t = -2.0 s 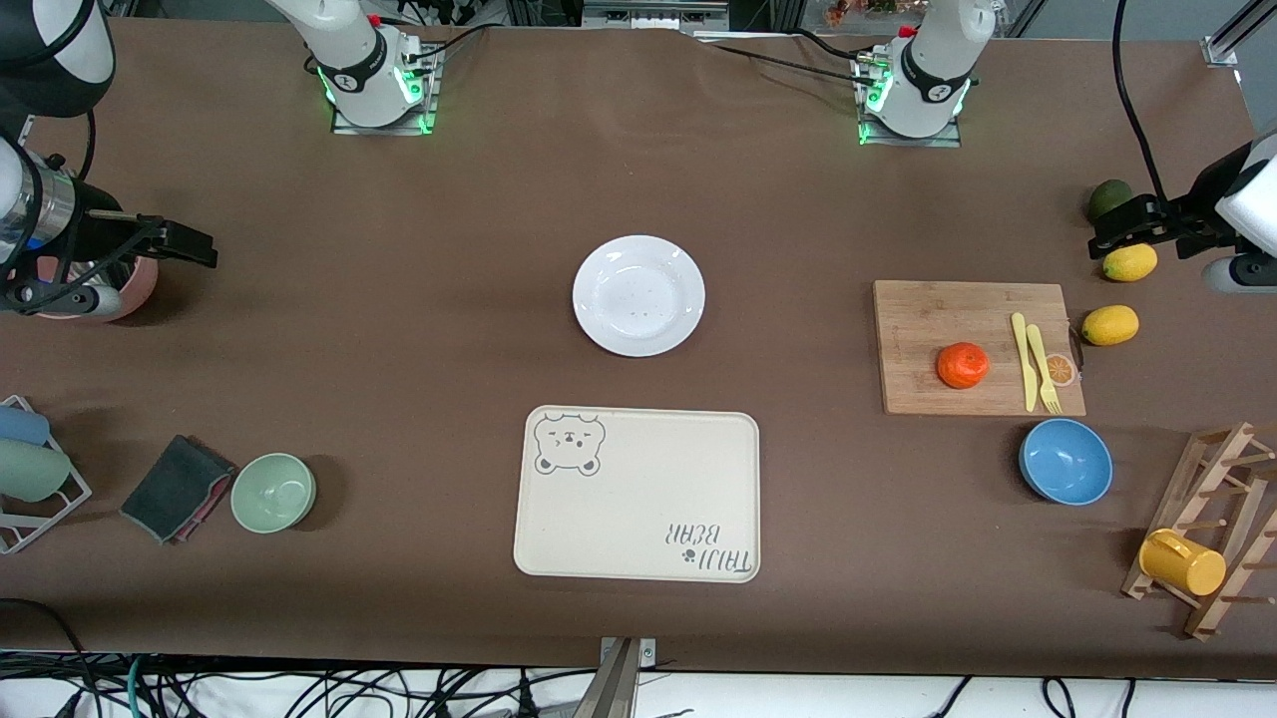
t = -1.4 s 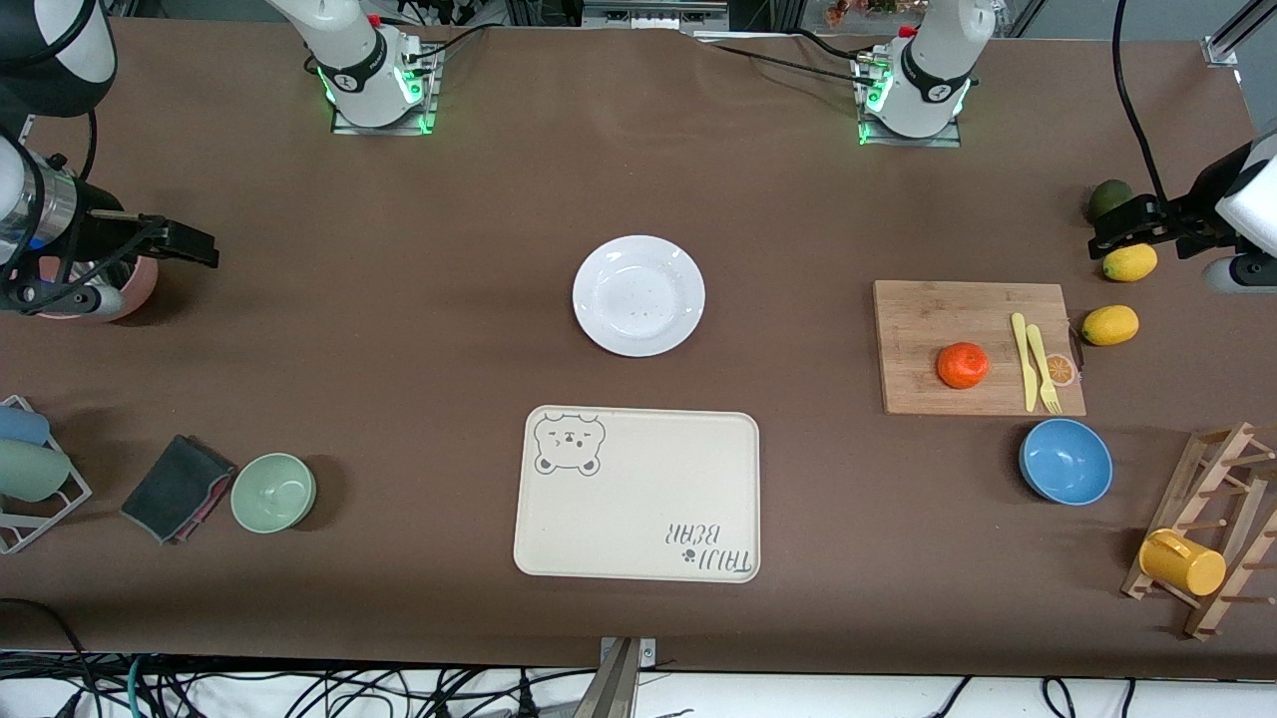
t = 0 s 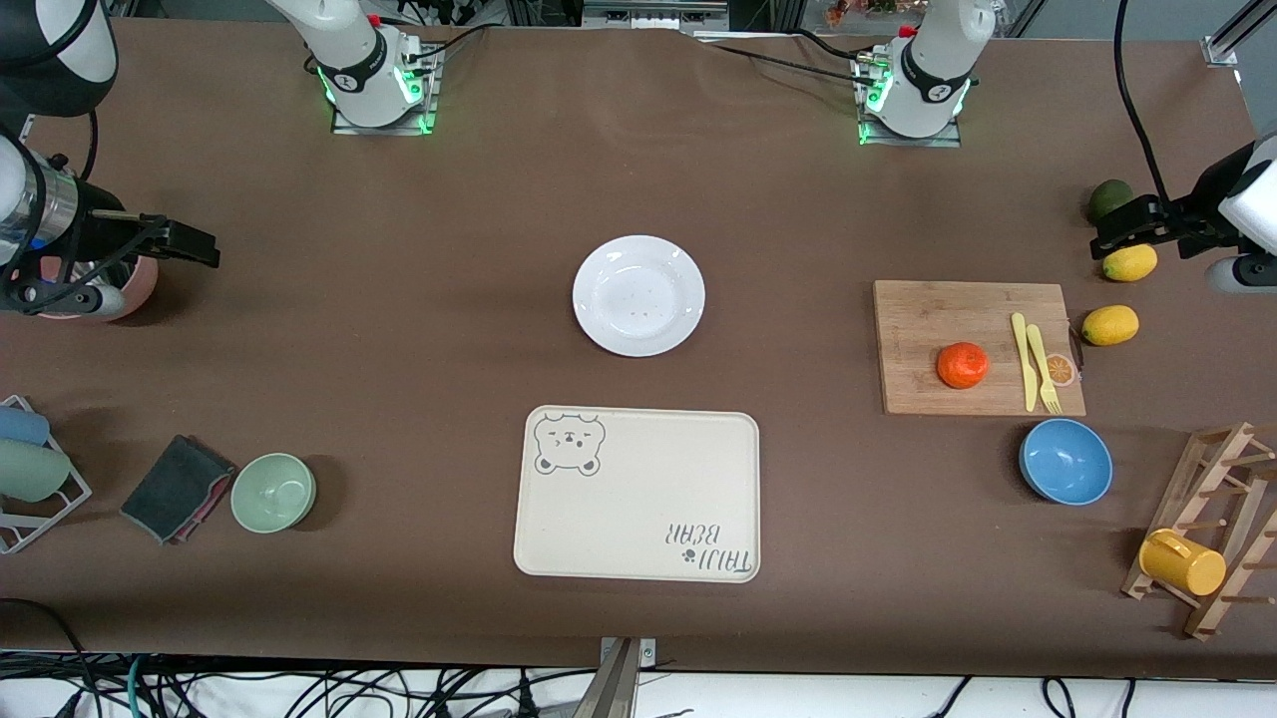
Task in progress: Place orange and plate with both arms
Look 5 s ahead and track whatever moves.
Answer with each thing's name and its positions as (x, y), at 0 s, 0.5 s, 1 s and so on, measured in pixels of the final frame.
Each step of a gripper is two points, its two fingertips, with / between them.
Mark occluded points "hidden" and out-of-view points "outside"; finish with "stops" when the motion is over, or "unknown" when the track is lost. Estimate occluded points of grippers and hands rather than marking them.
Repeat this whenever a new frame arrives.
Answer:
robot's left gripper: (1096, 250)/(1177, 250) (1096, 250)/(1177, 250) (1096, 250)/(1177, 250) (1096, 250)/(1177, 250) (1096, 250)/(1177, 250) (1096, 251)/(1177, 250) (1092, 251)/(1174, 251) (1092, 267)/(1172, 266) (1055, 322)/(1128, 320) (1032, 354)/(1099, 348) (1003, 377)/(1063, 370)

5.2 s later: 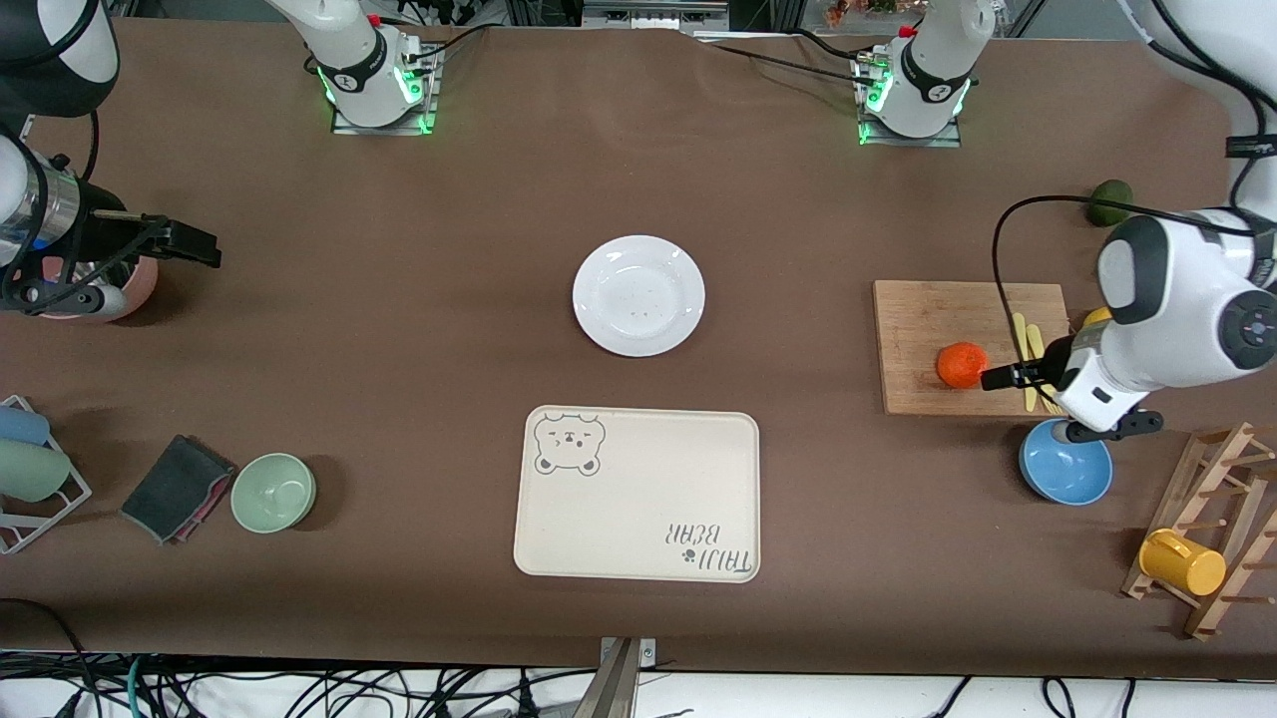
orange: (962, 365) (962, 365) (962, 365) (959, 365) (950, 369) (894, 358) (796, 323) hidden hidden hidden hidden
robot's left gripper: (986, 382)/(1041, 374) (957, 375)/(1007, 365) (944, 374)/(993, 365) (946, 375)/(983, 368) (946, 381)/(981, 375) (890, 366)/(930, 363) (776, 324)/(816, 320) (678, 276)/(718, 272) (637, 280)/(674, 276) (617, 274)/(653, 270) (620, 293)/(655, 289)

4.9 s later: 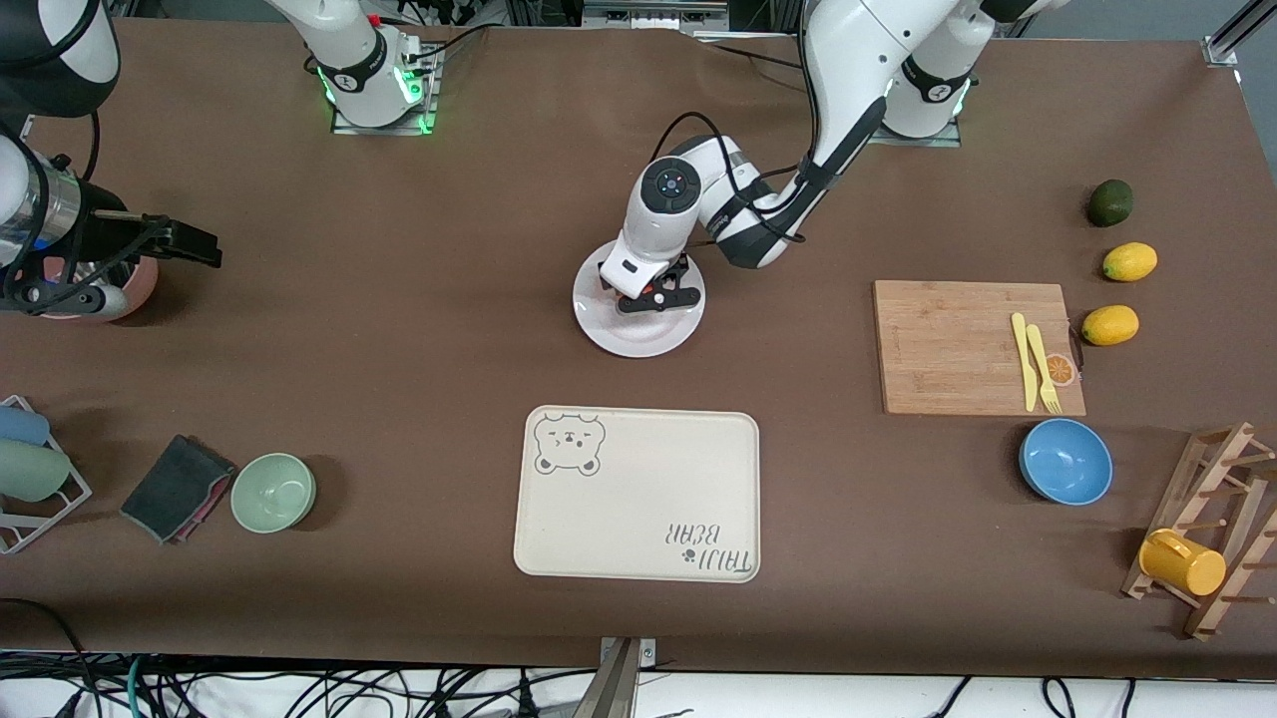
orange: hidden hidden (638, 291) (638, 291) (638, 291) (638, 291) (639, 291) (640, 291) (643, 295) (644, 333) (639, 403)
white plate: (638, 295) (638, 295) (638, 295) (638, 295) (638, 295) (638, 295) (639, 296) (640, 297) (643, 301) (644, 339) (639, 409)
robot's left gripper: (618, 288)/(653, 284) (621, 309)/(671, 302) (686, 340)/(744, 327) (865, 339)/(935, 325) (946, 304)/(1018, 286) (1039, 302)/(1116, 289) (1038, 289)/(1117, 276) (1080, 269)/(1154, 251) (1083, 262)/(1157, 244) stops
robot's right gripper: (143, 256)/(215, 260) (157, 260)/(228, 262) (270, 273)/(331, 266) (412, 311)/(458, 307) (506, 295)/(544, 297) (539, 288)/(568, 288) (553, 287)/(580, 281) (574, 288)/(600, 279) (592, 295)/(595, 293) (589, 321)/(590, 320) (583, 391)/(585, 391)

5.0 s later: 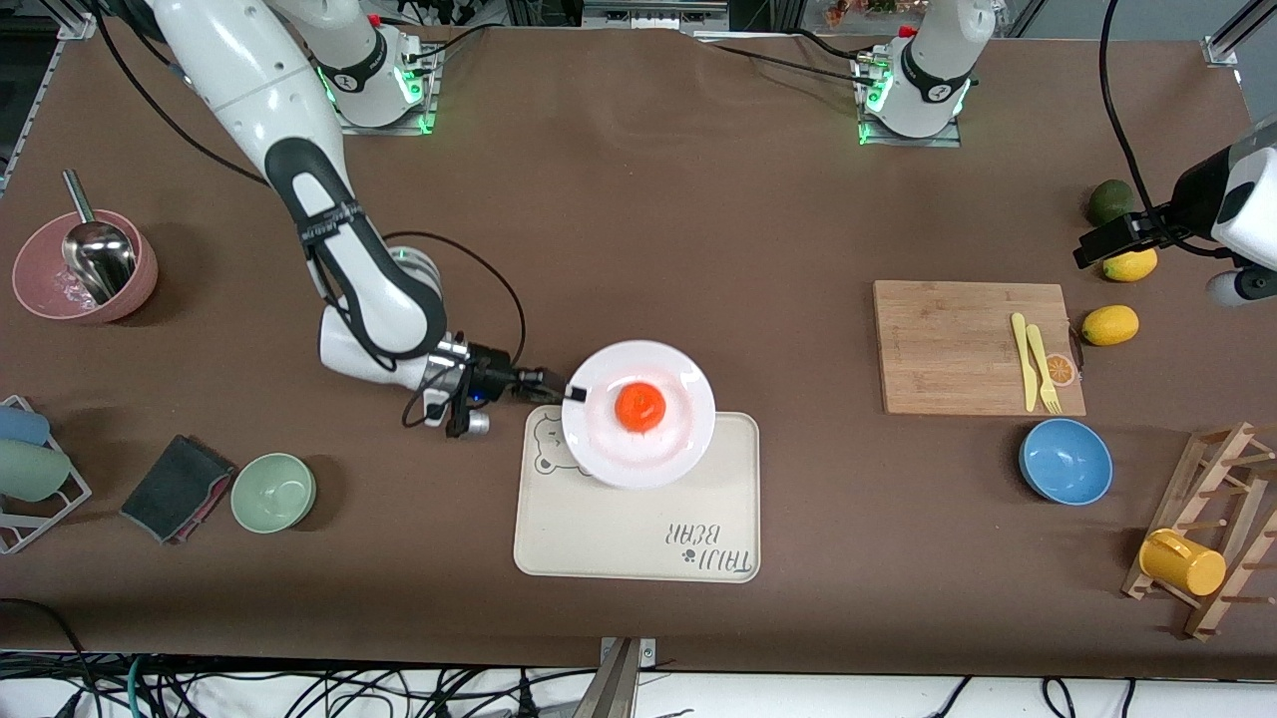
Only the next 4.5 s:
orange: (638, 407) (630, 503) (645, 507) stops
white plate: (638, 413) (628, 511) (642, 515) stops
robot's left gripper: (1080, 258)/(1154, 240) (1078, 258)/(1152, 240) (1078, 257)/(1152, 239) (1078, 257)/(1152, 239) (1078, 257)/(1152, 239) (1077, 257)/(1152, 239) (1074, 257)/(1149, 239) (1049, 269)/(1120, 254) (1032, 276)/(1102, 264) (1064, 281)/(1133, 264)
robot's right gripper: (583, 398)/(584, 397) (578, 481)/(579, 481) (593, 483)/(596, 483) (553, 489)/(580, 483) (469, 448)/(511, 428) (347, 373)/(408, 359) (292, 304)/(359, 295) (165, 243)/(239, 240) (121, 242)/(197, 244) (120, 242)/(196, 244)

